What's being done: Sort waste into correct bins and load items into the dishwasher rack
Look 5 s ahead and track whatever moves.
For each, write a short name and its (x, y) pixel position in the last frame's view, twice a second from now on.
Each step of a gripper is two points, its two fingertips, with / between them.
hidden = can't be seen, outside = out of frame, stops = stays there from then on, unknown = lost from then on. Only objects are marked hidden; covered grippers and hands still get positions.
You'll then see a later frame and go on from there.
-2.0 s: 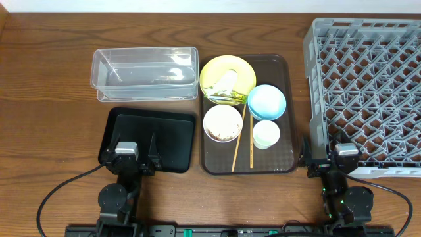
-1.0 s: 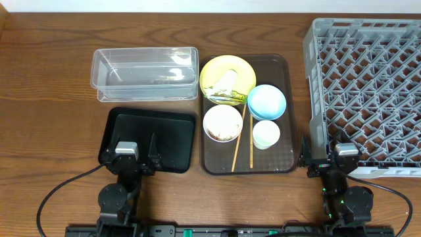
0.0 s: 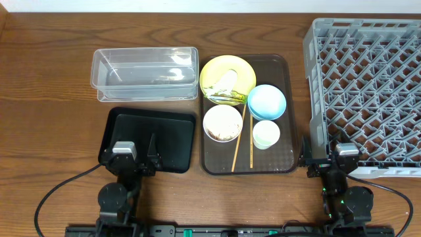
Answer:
crumpled white napkin: (224, 84) (224, 84) (224, 84) (224, 84) (224, 84) (224, 84) hidden hidden (165, 77) (155, 82) (151, 84)
robot's left gripper: (121, 136)/(154, 136) (121, 134)/(153, 133) (132, 126)/(163, 124) (153, 79)/(184, 84) (208, 58)/(234, 71) (220, 78)/(240, 90) (228, 86)/(230, 87) (216, 65)/(216, 65) (154, 50)/(170, 48) (200, 72)/(219, 84) (219, 80)/(234, 97)
robot's right gripper: (304, 136)/(340, 133) (306, 131)/(342, 129) (303, 117)/(339, 117) stops

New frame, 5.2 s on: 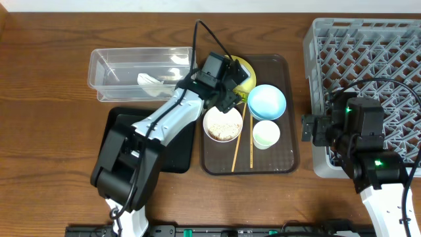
green-yellow snack wrapper: (227, 94) (227, 94) (227, 94) (227, 94) (227, 94) hidden hidden hidden hidden hidden (160, 73)
robot's left gripper: (223, 81)/(237, 99) (225, 84)/(238, 101) (226, 88)/(237, 102) (228, 90)/(236, 100) (228, 91)/(235, 101) (228, 92)/(235, 101) (231, 96)/(232, 97) (217, 71)/(218, 72) (161, 57)/(168, 57) (159, 71)/(177, 70) (206, 103)/(227, 106)

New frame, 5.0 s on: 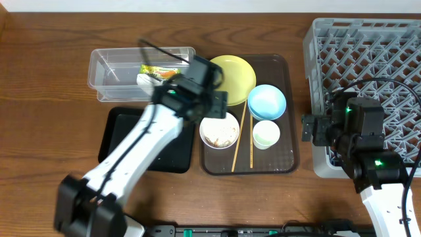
white bowl: (219, 130) (219, 130) (218, 130) (214, 129) (196, 127) (179, 125) (171, 124) (171, 124) (170, 122) (169, 120) (179, 116)
leftover rice: (220, 134) (220, 134) (219, 134) (214, 134) (192, 136) (170, 137) (161, 139) stops
robot's left gripper: (206, 103)/(227, 106) (233, 130)/(248, 135) (239, 139)/(244, 141) (232, 134)/(233, 134) (197, 115)/(198, 115) (180, 118)/(180, 118) (168, 108)/(167, 107) (167, 106)/(166, 106) (166, 106)/(166, 105) (166, 103)/(165, 102) (184, 107)/(184, 106)

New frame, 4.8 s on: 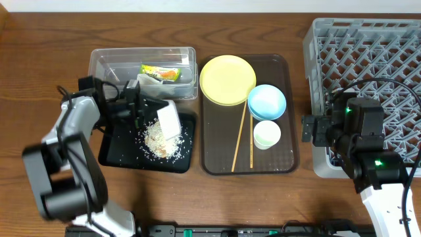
white bowl: (168, 120) (195, 111) (216, 117) stops
leftover rice: (163, 139) (163, 139) (163, 139) (163, 139) (163, 139) (163, 139) (163, 139) (164, 135) (164, 132) (165, 123) (166, 114)
black tray bin: (147, 140) (147, 140) (147, 140) (147, 140) (147, 140) (147, 140) (147, 140) (149, 136) (150, 132) (151, 123) (152, 116)
robot's left gripper: (168, 105)/(168, 104) (213, 108)/(213, 108) (238, 117)/(239, 118) (233, 121)/(239, 124) (191, 119)/(196, 119) (135, 158)/(137, 155) (140, 177)/(141, 174) (149, 179)/(150, 177) (153, 172)/(155, 170) (158, 157)/(159, 156) (159, 147)/(160, 146)

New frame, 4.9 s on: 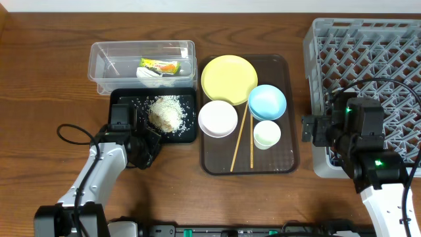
pale green-white cup: (266, 134) (266, 134) (266, 134) (266, 134) (266, 137) (259, 129) (234, 85) (252, 99) (257, 104) (299, 101) (342, 98)
robot's left gripper: (159, 148)/(160, 147) (156, 152)/(157, 150) (187, 114)/(197, 114) (236, 116)/(251, 123) (249, 119)/(263, 125) (250, 135)/(251, 136) (223, 87)/(224, 86) (243, 104)/(243, 104) (247, 109)/(248, 109) (233, 116)/(242, 110) (161, 108)/(179, 102)
robot's right gripper: (303, 118)/(339, 118) (303, 118)/(339, 118) (303, 118)/(339, 118) (303, 118)/(339, 118) (303, 118)/(339, 118) (303, 117)/(339, 117) (283, 112)/(314, 106) (254, 121)/(265, 100) (255, 118)/(258, 99) (256, 111)/(262, 97) (308, 100)/(326, 97)

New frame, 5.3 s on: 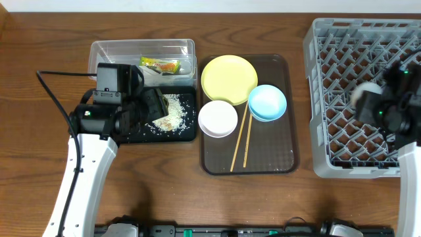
pale green-white cup: (367, 96) (377, 122) (374, 133) (371, 132) hidden (371, 132) (371, 132) hidden hidden (371, 132) (371, 132)
light blue bowl: (266, 102) (266, 102) (266, 102) (266, 102) (266, 102) (267, 102) (301, 58) (341, 21) (352, 18) (345, 33) (339, 42)
robot's right gripper: (358, 103)/(380, 108) (376, 124)/(395, 133) (365, 127)/(397, 143) (355, 85)/(377, 93) (291, 90)/(301, 91) (284, 104)/(284, 104) (324, 55)/(324, 55) (366, 11)/(366, 11) (373, 23)/(373, 23) (356, 39)/(356, 39) (335, 59)/(349, 55)

